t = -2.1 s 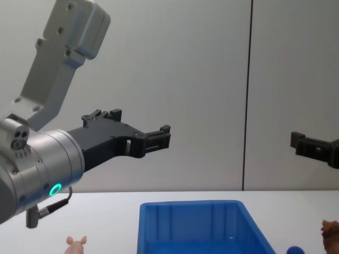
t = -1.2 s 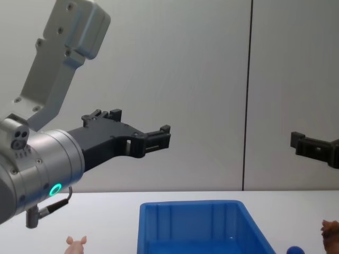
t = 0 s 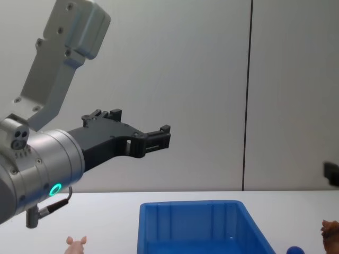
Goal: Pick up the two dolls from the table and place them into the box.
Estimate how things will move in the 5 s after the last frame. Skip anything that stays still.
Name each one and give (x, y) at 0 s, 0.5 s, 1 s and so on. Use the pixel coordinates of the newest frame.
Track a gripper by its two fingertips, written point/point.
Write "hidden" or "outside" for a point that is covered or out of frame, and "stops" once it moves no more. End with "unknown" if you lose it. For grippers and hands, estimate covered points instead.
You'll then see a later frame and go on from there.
brown lion figurine: (334, 244) (334, 244) (334, 244) (334, 244) (333, 244) (330, 237) (325, 207) (311, 174) (271, 165) (227, 200) (184, 236)
robot's right gripper: (330, 179)/outside outside (322, 253)/outside outside outside outside (325, 244)/outside (302, 188)/(315, 186) (260, 160)/(272, 159) (214, 169)/(226, 170) (175, 186)/(198, 191)

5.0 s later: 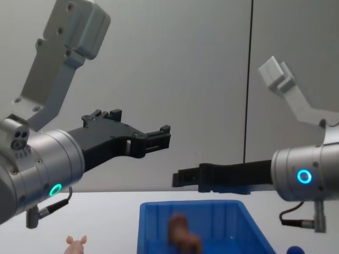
brown lion figurine: (184, 236) (177, 240) (171, 244) stops
round blue toy: (295, 252) (295, 252) (295, 252) (295, 252) (295, 252) (295, 252) (295, 252) (295, 252) (295, 252) (295, 252) (298, 240)
robot's right gripper: (175, 186)/(198, 191) (162, 188)/(200, 196) (202, 171)/(239, 175) (266, 168)/(305, 165) (316, 206)/outside outside (314, 247)/outside outside outside outside outside

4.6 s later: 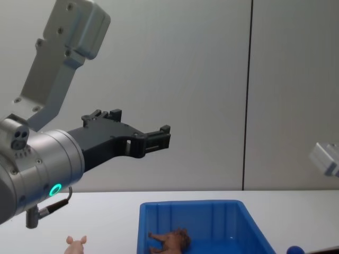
round blue toy: (295, 252) (299, 237) (302, 221) (306, 205) (279, 182) (252, 159) (235, 199) (221, 244) (225, 243) stops
robot's right gripper: outside outside outside (289, 210)/(302, 206) (269, 162)/(279, 159) (238, 165)/(244, 163) (206, 199)/(216, 196) (181, 227)/(205, 220) (196, 207)/(225, 199) (231, 168)/(262, 160) (278, 131)/(314, 127)

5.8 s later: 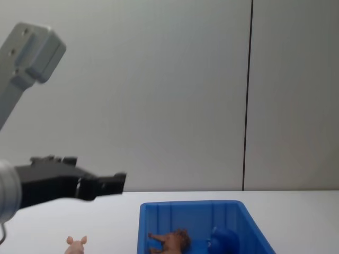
pink pig figurine: (75, 250) (75, 250) (75, 250) (75, 250) (75, 250) (76, 249) (77, 235) (100, 184) (135, 158) (165, 183) hidden
robot's left gripper: (73, 164)/(119, 180) (59, 215)/(104, 231) (59, 238)/(102, 252) (50, 252)/outside outside outside (68, 243)/(90, 249) (93, 189)/(114, 194) (129, 164)/(149, 167) (166, 191)/(185, 194) (174, 208)/(203, 213)

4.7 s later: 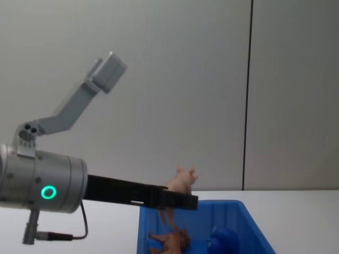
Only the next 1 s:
robot's left gripper: (173, 201)/(192, 204) (173, 210)/(207, 216) (162, 192)/(198, 199)

